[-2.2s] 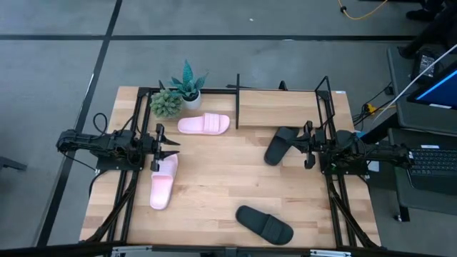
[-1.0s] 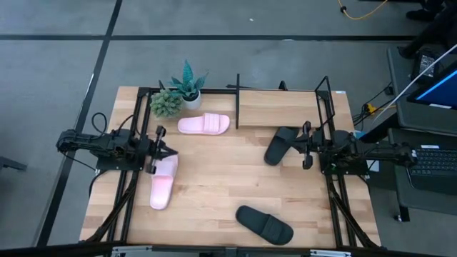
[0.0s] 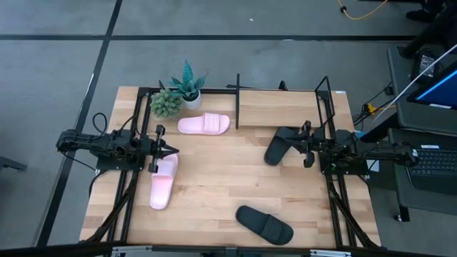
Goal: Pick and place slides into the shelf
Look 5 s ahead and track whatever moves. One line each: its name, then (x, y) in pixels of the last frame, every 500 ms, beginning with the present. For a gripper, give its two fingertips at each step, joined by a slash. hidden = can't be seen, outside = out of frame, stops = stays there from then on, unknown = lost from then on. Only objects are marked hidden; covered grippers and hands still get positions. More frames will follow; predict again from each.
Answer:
robot's left gripper: (179, 151)/(179, 152) (178, 150)/(178, 150) (175, 144)/(175, 144) (182, 144)/(182, 144) (193, 141)/(193, 141) (194, 133)/(194, 133) (203, 127)/(203, 127) (202, 124)/(202, 124) (203, 123)/(203, 126) (202, 121)/(202, 126) (204, 119)/(203, 124)

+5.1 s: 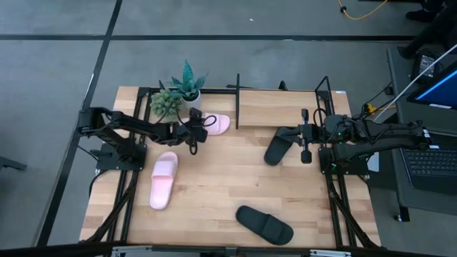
robot's left gripper: (205, 120)/(204, 125) (213, 125)/(212, 129) (212, 121)/(212, 126) (208, 117)/(207, 122) (208, 116)/(208, 121) (209, 117)/(209, 122) (211, 114)/(211, 119) (210, 117)/(209, 119) stops

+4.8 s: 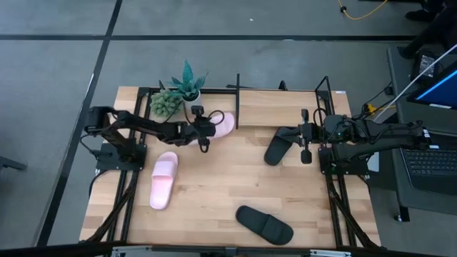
pink slide sandal: (211, 128) (213, 125) (213, 127) (218, 136) (224, 146) (227, 151) (228, 154) (229, 154) (229, 153) (228, 151) (239, 157)
robot's left gripper: (212, 119)/(212, 119) (213, 116)/(213, 116) (216, 116)/(216, 116) (216, 126)/(216, 126) (219, 136)/(219, 136) (222, 141)/(222, 141) (224, 144)/(224, 144) (225, 144)/(225, 144) (224, 143)/(224, 143) (224, 141)/(224, 141) (234, 145)/(234, 145)

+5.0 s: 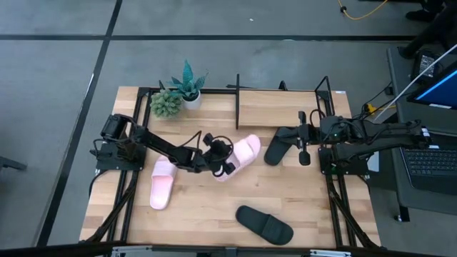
pink slide sandal: (239, 157) (239, 152) (244, 144) (249, 136) (255, 128) stops
robot's left gripper: (234, 145)/(234, 145) (235, 141)/(235, 141) (244, 130)/(244, 130) (251, 118)/(251, 118) stops
robot's right gripper: (279, 140)/(279, 139) (275, 142)/(275, 141) (268, 146)/(268, 145) (262, 155)/(262, 154) (259, 144)/(259, 143) (259, 143)/(259, 140) (259, 145)/(260, 138) (255, 148)/(257, 141) (253, 148)/(255, 141) (254, 142)/(257, 135) (259, 137)/(262, 131)

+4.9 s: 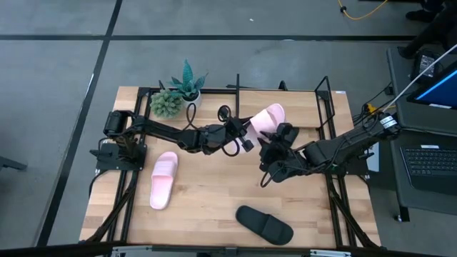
pink slide sandal: (257, 128) (261, 126) (263, 126) (263, 125) (263, 124) (264, 124) (265, 125) (267, 125) (267, 126) (265, 125) (262, 127)
robot's right gripper: (259, 138)/(261, 132) (261, 133)/(264, 128) (256, 141)/(260, 135) (254, 144)/(257, 138) (254, 140)/(258, 134) (253, 138)/(257, 133) (255, 132)/(260, 128) (259, 128)/(264, 124) (260, 128)/(264, 124) (261, 126)/(265, 122) (263, 123)/(267, 119)

